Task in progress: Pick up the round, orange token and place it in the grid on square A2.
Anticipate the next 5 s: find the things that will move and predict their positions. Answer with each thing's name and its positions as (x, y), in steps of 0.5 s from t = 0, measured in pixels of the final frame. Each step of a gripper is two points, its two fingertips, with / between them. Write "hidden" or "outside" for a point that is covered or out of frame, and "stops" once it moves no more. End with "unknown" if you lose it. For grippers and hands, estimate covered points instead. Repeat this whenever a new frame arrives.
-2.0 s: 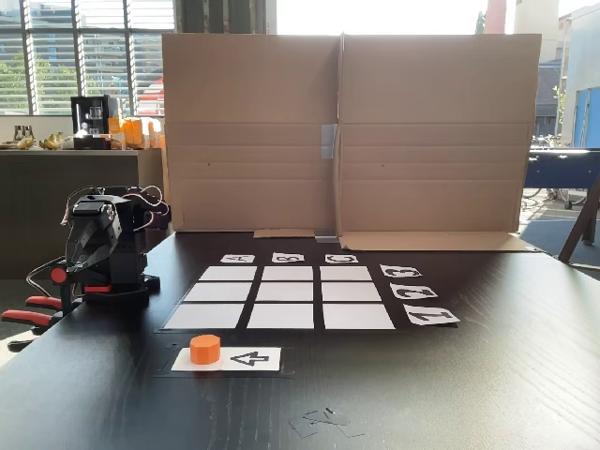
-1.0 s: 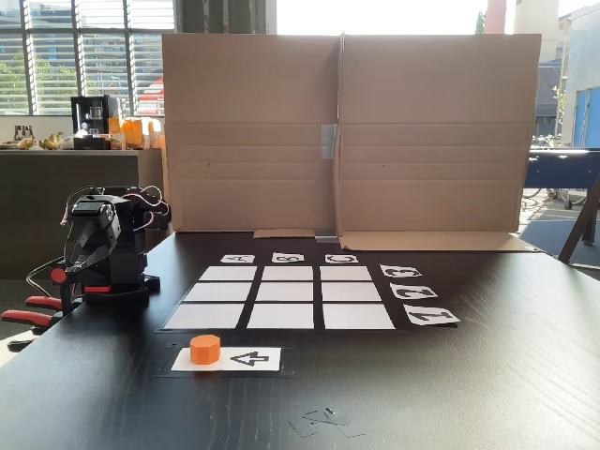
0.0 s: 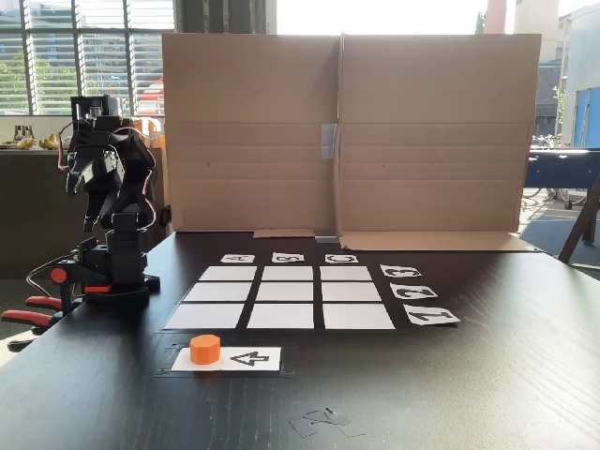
orange token: (205, 350) (205, 350) (205, 350) (205, 350) (205, 350) (205, 350) (205, 350) (192, 325) (178, 300) (193, 272) (214, 243)
gripper: (85, 235)/(74, 214) (113, 232)/(96, 213) (141, 259)/(125, 257) (169, 293)/(159, 307) (187, 315)/(181, 338) (200, 332)/(198, 359) (206, 344)/(204, 364) (193, 352)/(191, 360) (178, 321)/(179, 325) (192, 271)/(200, 268) (207, 254)/(221, 250)

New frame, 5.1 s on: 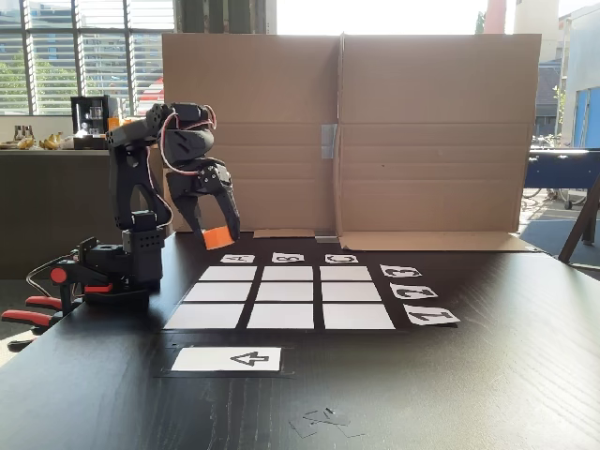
orange token: (218, 237) (218, 243) (218, 249) (216, 258) (210, 271) (212, 286) stops
gripper: (210, 251)/(224, 247) (217, 243)/(232, 239) (221, 248)/(233, 244) (205, 269)/(213, 266) (200, 281)/(208, 277) (204, 295)/(211, 291) (204, 303)/(211, 299) (203, 303)/(227, 290) (250, 273)/(290, 250) (250, 193)/(285, 144) (148, 134)/(158, 83)

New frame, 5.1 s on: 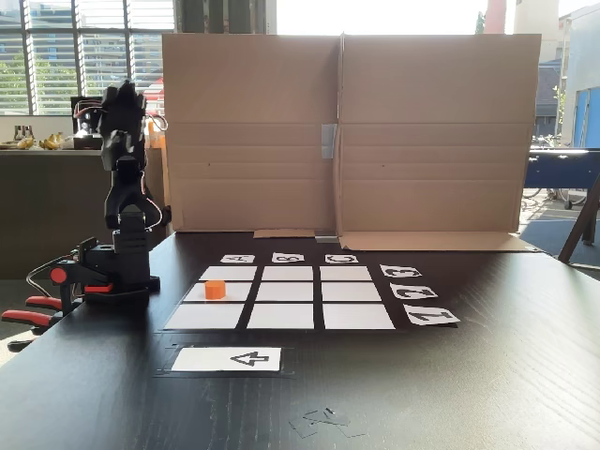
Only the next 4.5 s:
gripper: (131, 133)/(138, 95) (76, 193)/(76, 193) (49, 240)/(49, 240) (45, 274)/(45, 274) stops

